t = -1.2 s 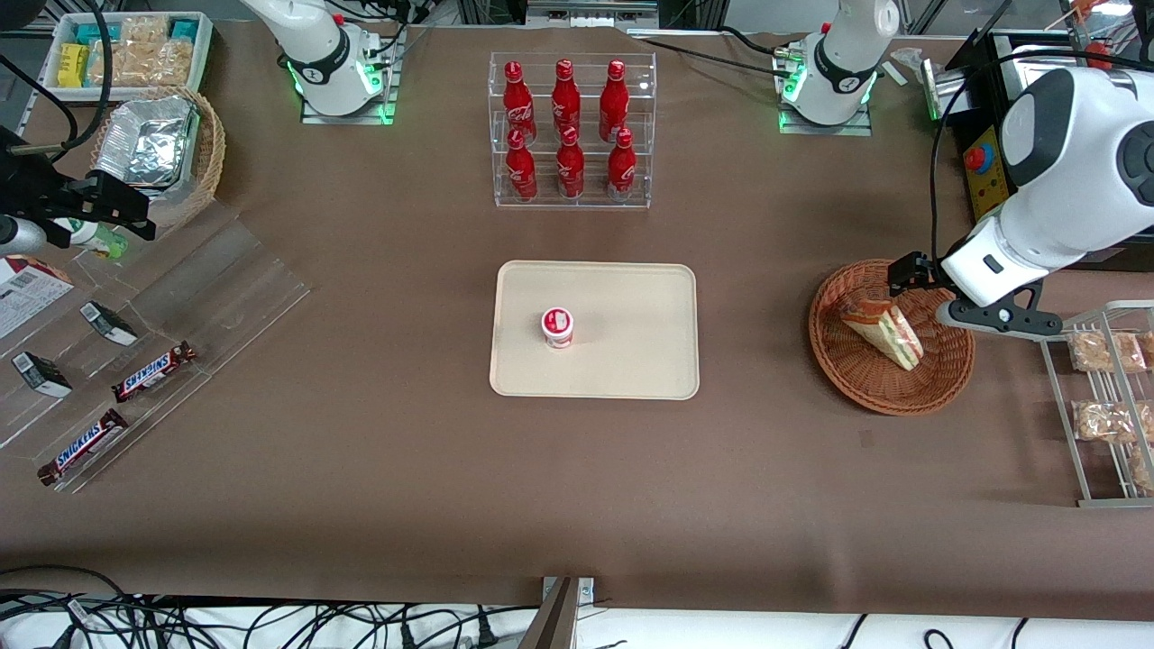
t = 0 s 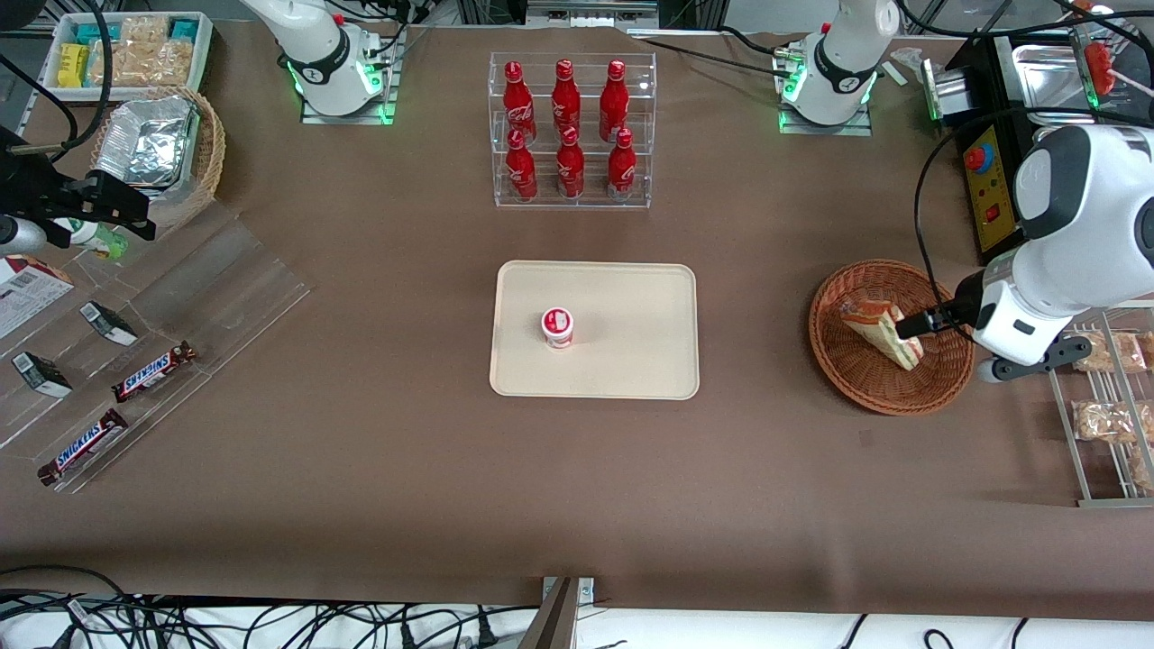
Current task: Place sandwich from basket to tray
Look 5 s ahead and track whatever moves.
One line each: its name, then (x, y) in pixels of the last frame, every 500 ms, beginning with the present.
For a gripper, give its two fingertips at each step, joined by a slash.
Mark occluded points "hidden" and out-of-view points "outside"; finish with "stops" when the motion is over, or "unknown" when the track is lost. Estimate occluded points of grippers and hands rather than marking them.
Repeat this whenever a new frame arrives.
wrapped triangular sandwich: (884, 332) (884, 332) (884, 332) (884, 332) (884, 333) (886, 338) (875, 339) (807, 325) (704, 319) (657, 326) (648, 335)
gripper: (901, 332)/(955, 316) (885, 342)/(930, 313) (874, 337)/(913, 306) (869, 335)/(905, 302) (875, 335)/(906, 303) (885, 328)/(893, 319) (886, 325)/(894, 320) (813, 308)/(823, 305) (698, 289)/(709, 289) (647, 303)/(657, 304) (643, 316)/(653, 315)

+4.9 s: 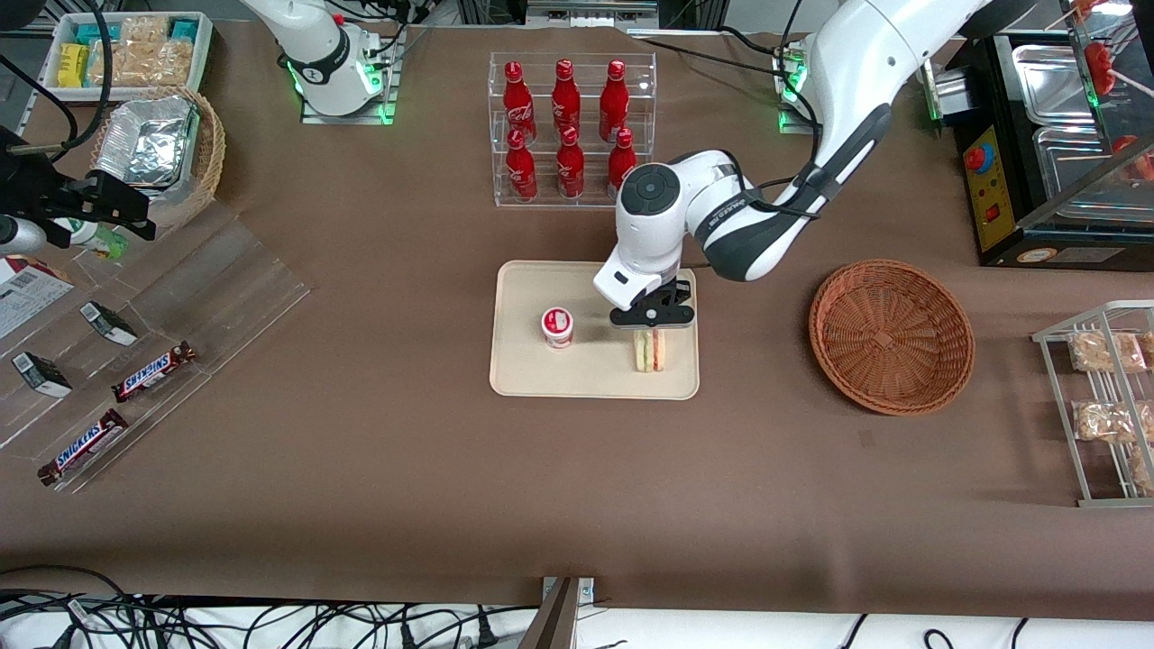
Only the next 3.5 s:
gripper: (644, 315)/(654, 315) (633, 316)/(655, 315) (626, 315)/(677, 309) (649, 325)/(705, 310) (708, 333)/(769, 317) (869, 340)/(937, 340) (951, 344)/(1015, 355) (930, 342)/(996, 354)

